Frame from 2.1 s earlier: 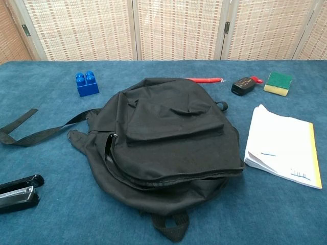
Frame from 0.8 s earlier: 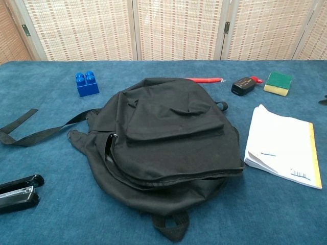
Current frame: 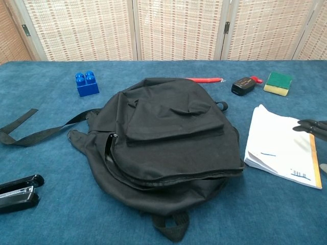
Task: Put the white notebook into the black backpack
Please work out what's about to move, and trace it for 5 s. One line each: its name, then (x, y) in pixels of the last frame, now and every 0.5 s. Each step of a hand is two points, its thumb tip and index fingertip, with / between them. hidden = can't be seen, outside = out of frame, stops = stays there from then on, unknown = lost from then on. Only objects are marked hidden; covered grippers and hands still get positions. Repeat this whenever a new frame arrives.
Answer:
white notebook: (283, 145) (283, 145) (279, 143) (267, 134) (257, 128) (260, 126) (260, 127) (264, 131) (280, 125) (299, 82) (306, 37)
left robot hand: outside outside outside outside outside outside outside outside outside (5, 107)/(36, 54) (57, 131)/(101, 84)
right robot hand: (320, 166)/(293, 129) (320, 168)/(291, 133) (315, 164)/(284, 129) (300, 149)/(273, 114) (277, 142)/(250, 107) (278, 137)/(252, 101) (274, 139)/(261, 123) (277, 144)/(273, 137) (298, 137)/(297, 130) (322, 90)/(322, 81) (326, 44)/(326, 33)

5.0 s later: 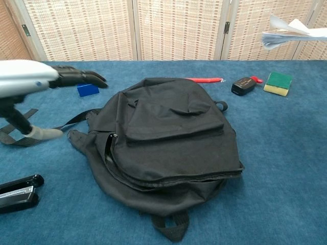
white notebook: (307, 34) (304, 43) (305, 47) (304, 50) (299, 46) (285, 45) (257, 74) (203, 142) (171, 144) (159, 136) (160, 133)
black backpack: (161, 147) (161, 147) (161, 147) (161, 147) (161, 146) (161, 141) (161, 130) stops
left robot hand: (61, 133)/(107, 86) (118, 170)/(162, 133) (132, 184)/(173, 151) (149, 165)/(165, 146) (156, 138)/(161, 125) (156, 98)/(156, 86) (154, 67)/(155, 57) (155, 58)/(156, 49) (152, 60)/(153, 50) (151, 61)/(151, 51) (149, 61)/(150, 52)
right robot hand: (326, 41)/(326, 30) (326, 50)/(326, 39) (326, 54)/(326, 43) (326, 56)/(326, 45) (326, 52)/(326, 41) (324, 52)/(326, 38) (310, 82)/(322, 62) (247, 144)/(243, 133) (203, 150)/(201, 139) (183, 143)/(182, 135) (182, 141)/(166, 119)

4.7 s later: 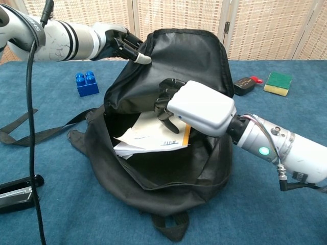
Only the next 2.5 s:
white notebook: (156, 133) (162, 133) (167, 134) (171, 140) (172, 141) hidden
black backpack: (161, 128) (161, 128) (161, 128) (161, 131) (161, 139) (161, 145)
left robot hand: (150, 61)/(151, 52) (148, 61)/(149, 52) (147, 61)/(148, 52) (147, 63)/(149, 54) (143, 74)/(148, 64) (94, 70)/(104, 51)
right robot hand: (179, 140)/(178, 132) (183, 142)/(160, 113) (192, 143)/(148, 98) (205, 150)/(162, 97) (277, 148)/(227, 84) (320, 132)/(290, 61)

